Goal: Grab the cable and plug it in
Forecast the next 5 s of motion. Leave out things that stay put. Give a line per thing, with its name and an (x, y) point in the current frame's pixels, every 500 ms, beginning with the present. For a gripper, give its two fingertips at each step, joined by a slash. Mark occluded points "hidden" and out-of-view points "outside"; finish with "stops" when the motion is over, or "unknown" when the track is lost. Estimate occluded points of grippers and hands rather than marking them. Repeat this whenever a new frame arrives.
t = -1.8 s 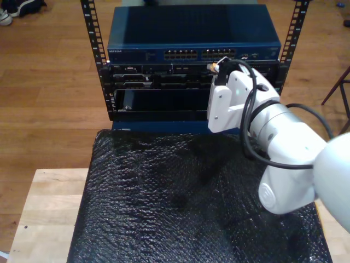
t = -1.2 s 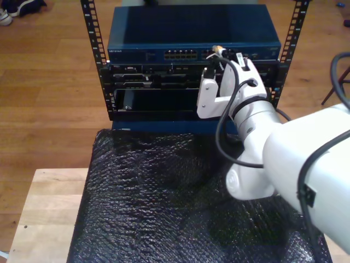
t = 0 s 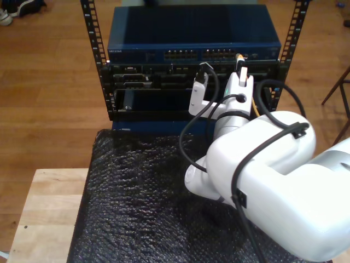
robot's right gripper: (241, 67)/(242, 65) (236, 72)/(237, 69) (238, 68)/(238, 65) (240, 63)/(241, 60) stops

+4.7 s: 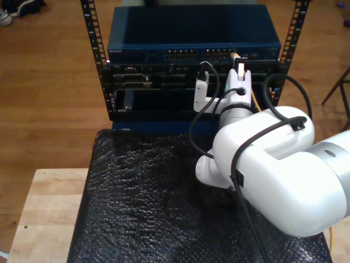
robot's right gripper: (239, 65)/(239, 62) (239, 63)/(240, 61) (238, 62)/(239, 60) (237, 59)/(237, 56) (237, 61)/(237, 58) (235, 62)/(236, 59) (233, 63)/(233, 60) (235, 62)/(235, 60) (235, 64)/(236, 62) (236, 61)/(236, 59) (235, 58)/(236, 55)

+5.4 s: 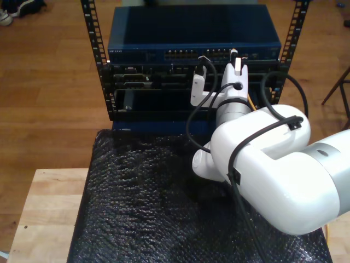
robot's right gripper: (237, 59)/(238, 56) (235, 62)/(237, 52) (232, 80)/(235, 63) (271, 97)/(272, 68) outside/(342, 100) outside outside outside outside outside outside

